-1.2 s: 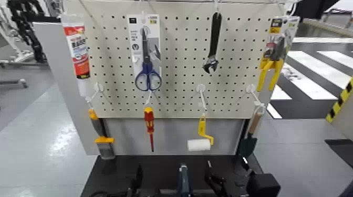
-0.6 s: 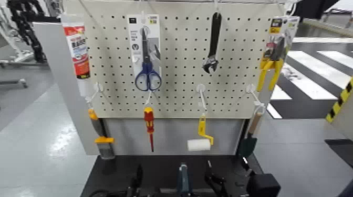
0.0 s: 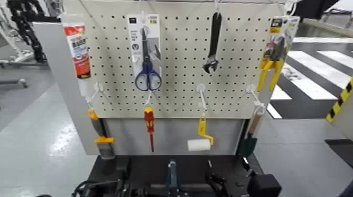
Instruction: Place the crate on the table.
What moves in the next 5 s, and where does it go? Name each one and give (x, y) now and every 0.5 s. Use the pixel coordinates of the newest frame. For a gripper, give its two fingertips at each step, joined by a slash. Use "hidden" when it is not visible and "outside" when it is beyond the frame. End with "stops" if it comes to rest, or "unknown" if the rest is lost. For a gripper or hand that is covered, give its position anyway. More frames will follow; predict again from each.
dark blue crate with handle: (173, 195) (170, 192) (167, 189) (164, 187) (166, 184) (167, 185) stops
left gripper: (185, 192)/(184, 196) (181, 184)/(181, 190) (178, 176)/(179, 183) (175, 168)/(176, 176) (177, 165)/(179, 173) (179, 166)/(180, 174) (181, 167)/(182, 174) (182, 163)/(182, 176) (180, 155)/(177, 173) (178, 153)/(173, 171) (162, 158)/(155, 167)

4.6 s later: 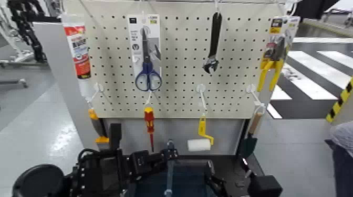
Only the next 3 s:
left gripper: (178, 152)/(173, 170) (158, 159)/(151, 166) (117, 157)/(137, 163) (100, 158)/(131, 163) (101, 158)/(131, 161) (102, 157)/(132, 159) (104, 155)/(133, 158)

